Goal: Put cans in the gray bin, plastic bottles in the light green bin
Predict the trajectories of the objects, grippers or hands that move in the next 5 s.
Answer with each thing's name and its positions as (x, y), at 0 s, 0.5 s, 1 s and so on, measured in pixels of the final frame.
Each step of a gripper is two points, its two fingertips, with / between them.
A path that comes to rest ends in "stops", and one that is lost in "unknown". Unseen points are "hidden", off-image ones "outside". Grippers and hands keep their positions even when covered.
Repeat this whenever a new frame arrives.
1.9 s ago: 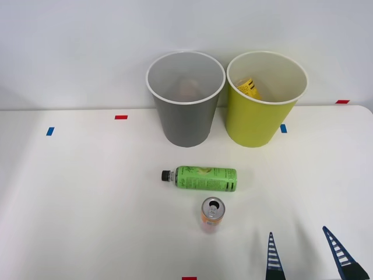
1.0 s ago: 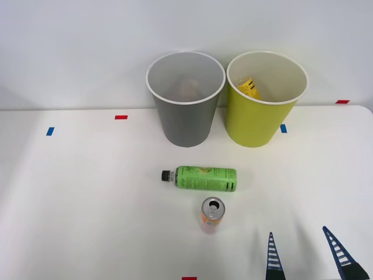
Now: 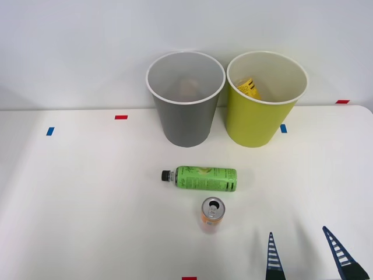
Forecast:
orange and pink can: (212, 215) (212, 215) (212, 215) (212, 215) (212, 215) (212, 215) (212, 215) (212, 215) (212, 215) (213, 214) (213, 186)
robot's right gripper: (274, 235)/(323, 230) (274, 235)/(323, 230) (274, 235)/(323, 230) (256, 246)/(300, 233) (230, 249)/(270, 229) (218, 241)/(255, 217) (211, 236)/(248, 212) (195, 220)/(230, 196) (191, 210)/(215, 193) (205, 203)/(205, 202) (207, 186)/(207, 185)

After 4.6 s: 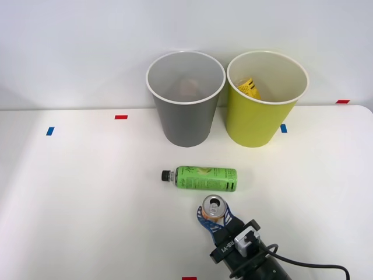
orange and pink can: (213, 214) (213, 179) (213, 143) (204, 108) (190, 74) (175, 40) (176, 61) (177, 86) (178, 105) stops
robot's right gripper: (205, 201)/(206, 200) (206, 179)/(207, 178) (203, 138)/(204, 137) (187, 78)/(188, 77) (165, 27)/(166, 27) (167, 25)/(168, 25) (166, 26)/(173, 24) (144, 33)/(182, 17) (161, 28)/(204, 9) (208, 74)/(253, 55) (246, 128)/(293, 119)

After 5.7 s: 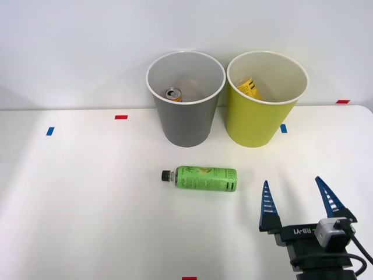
robot's right gripper: (270, 187)/(317, 184) (269, 204)/(317, 200) (259, 217)/(305, 212) (257, 232)/(304, 225) (263, 254)/(312, 247) (263, 265)/(313, 257) stops

